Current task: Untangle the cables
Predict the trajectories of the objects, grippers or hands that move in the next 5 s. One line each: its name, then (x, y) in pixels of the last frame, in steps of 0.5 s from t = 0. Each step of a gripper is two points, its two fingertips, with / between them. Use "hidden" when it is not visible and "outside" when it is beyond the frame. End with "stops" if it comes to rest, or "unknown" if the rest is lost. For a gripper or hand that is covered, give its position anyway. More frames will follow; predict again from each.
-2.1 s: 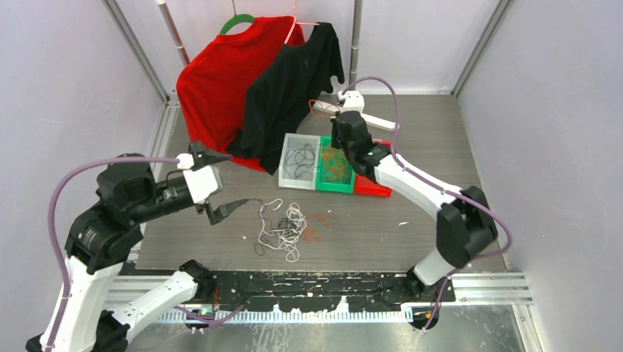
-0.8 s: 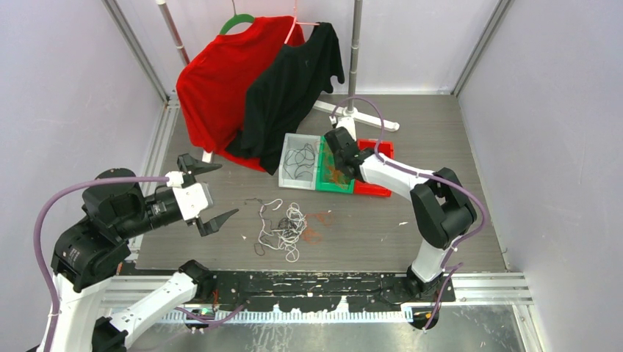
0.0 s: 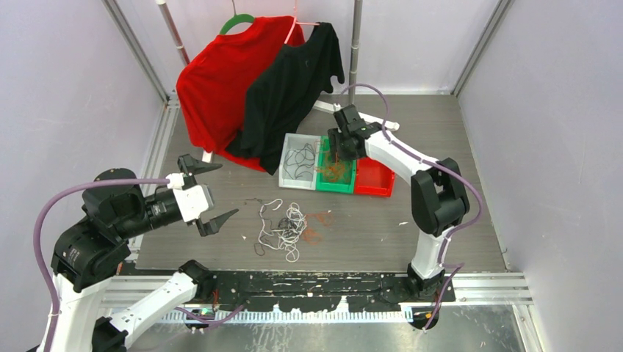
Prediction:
robot's right gripper: (336, 160)/(352, 157) (336, 157)/(354, 158) (342, 149)/(361, 153) (337, 144)/(346, 145) (339, 158)/(341, 159) (341, 151)/(352, 152) (319, 177)/(337, 175) (312, 231)/(323, 226) (322, 224)/(322, 224) (316, 236)/(328, 228) (319, 227)/(319, 227)

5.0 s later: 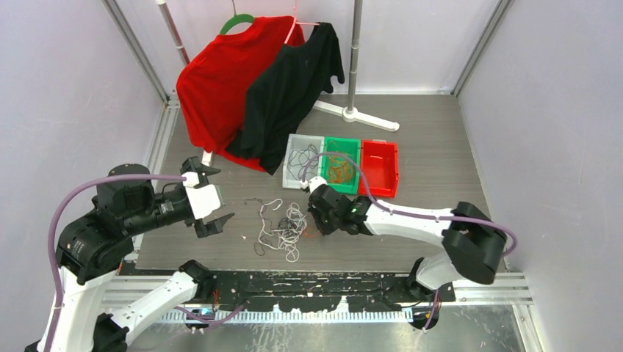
thin orange cable: (314, 229) (334, 189) (339, 170) stops
robot's left gripper: (223, 171)/(236, 211) (223, 171)/(236, 211) (222, 172)/(235, 212) (222, 173)/(234, 213) (223, 177)/(234, 217) (231, 185)/(242, 219) (235, 192)/(251, 213) (234, 184)/(249, 197) (223, 182)/(240, 194) stops
robot's right gripper: (319, 225)/(319, 225) (338, 180)/(339, 180) (345, 164)/(345, 164) (342, 162)/(342, 162) (334, 162)/(346, 160) (331, 146)/(350, 143) (325, 185)/(351, 182) (273, 211)/(287, 205) (269, 220)/(271, 219) (266, 207)/(266, 207) (263, 216)/(279, 206)

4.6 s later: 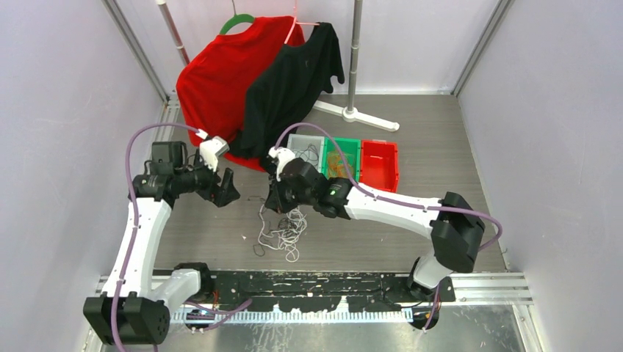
thin black cable: (275, 226) (275, 226) (275, 226) (274, 224) (273, 213) (273, 205) (272, 208) (273, 208) (272, 206) (272, 199) (274, 191)
robot's left gripper: (222, 181)/(239, 194) (220, 182)/(238, 196) (220, 183)/(238, 197) (220, 183)/(238, 198) (227, 186)/(242, 202) (235, 179)/(250, 199) (247, 177)/(250, 213) (266, 186)/(262, 213) (273, 191)/(273, 193) (269, 172)/(269, 172) (263, 157)/(264, 157)
robot's right gripper: (266, 205)/(268, 204) (266, 224)/(281, 215) (265, 231)/(273, 226) (265, 223)/(265, 222) (263, 198)/(264, 198) (266, 207)/(266, 207) (270, 217)/(270, 217) (267, 209)/(267, 208) (264, 211)/(264, 211) (263, 205)/(276, 195) (261, 200)/(276, 190)

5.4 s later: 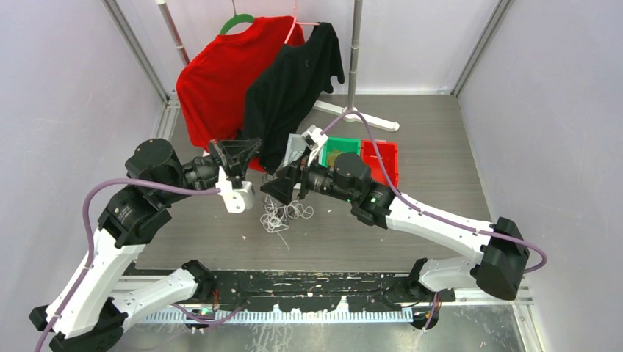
thin black cable: (274, 188) (272, 177) (261, 143) (240, 114) (265, 162) (289, 160) (302, 159) (305, 160) stops
robot's left gripper: (261, 141)/(262, 142) (262, 126)/(263, 126) (250, 68)/(251, 69) (210, 28)/(211, 28) (256, 111)/(256, 112) (280, 127)/(280, 128) (293, 127)/(293, 127) (294, 128)/(294, 129) (293, 133)/(293, 133) (296, 142)/(296, 142) (307, 146)/(307, 146)
robot's right gripper: (261, 187)/(275, 174) (247, 193)/(255, 187) (262, 205)/(273, 201) (269, 208)/(286, 204) (283, 193)/(303, 178) (299, 182)/(326, 170) (327, 164)/(355, 163) (341, 161)/(370, 163) (346, 164)/(375, 167) (349, 169)/(378, 173) (350, 175)/(378, 180)

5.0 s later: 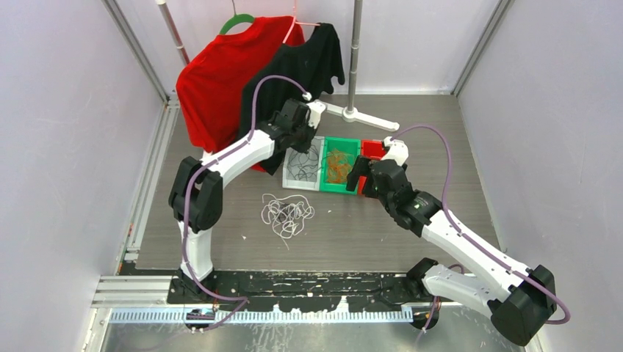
robot's left gripper: (308, 145)/(309, 145) (309, 144)/(309, 144) (286, 142)/(300, 150) (297, 134)/(312, 148) (320, 140)/(322, 154) (319, 140)/(315, 155) (324, 139)/(318, 155) (319, 144)/(318, 147) (316, 144)/(316, 144) (303, 145)/(302, 145) (294, 143)/(294, 144)
robot's right gripper: (350, 176)/(377, 180) (349, 176)/(376, 182) (350, 176)/(377, 181) (350, 176)/(377, 182) (350, 180)/(377, 186) (350, 185)/(376, 190) (348, 188)/(374, 192) stops

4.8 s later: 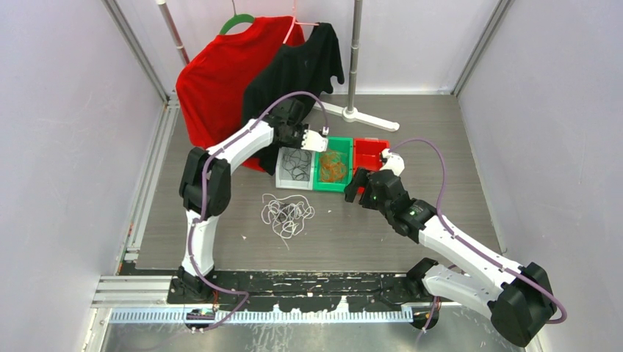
white cable: (286, 215) (286, 215) (286, 215) (286, 215) (286, 215) (290, 212) (292, 218) (307, 225) (314, 227) stops
robot's left gripper: (295, 141)/(295, 141) (305, 146)/(305, 148) (300, 125)/(298, 149) (269, 140)/(279, 163) (251, 192)/(263, 211) (260, 192)/(268, 207) (271, 194)/(275, 209) (269, 208)/(272, 226) (286, 207)/(289, 224) (303, 199)/(308, 212) (306, 207)/(308, 214)
robot's right gripper: (346, 189)/(370, 194) (346, 189)/(370, 194) (346, 189)/(370, 194) (329, 189)/(351, 192) (290, 210)/(306, 209) (301, 203)/(301, 203) (298, 204)/(298, 204) (320, 218)/(332, 215) (336, 211)/(350, 210) (350, 209)/(360, 208) (355, 210)/(362, 210)

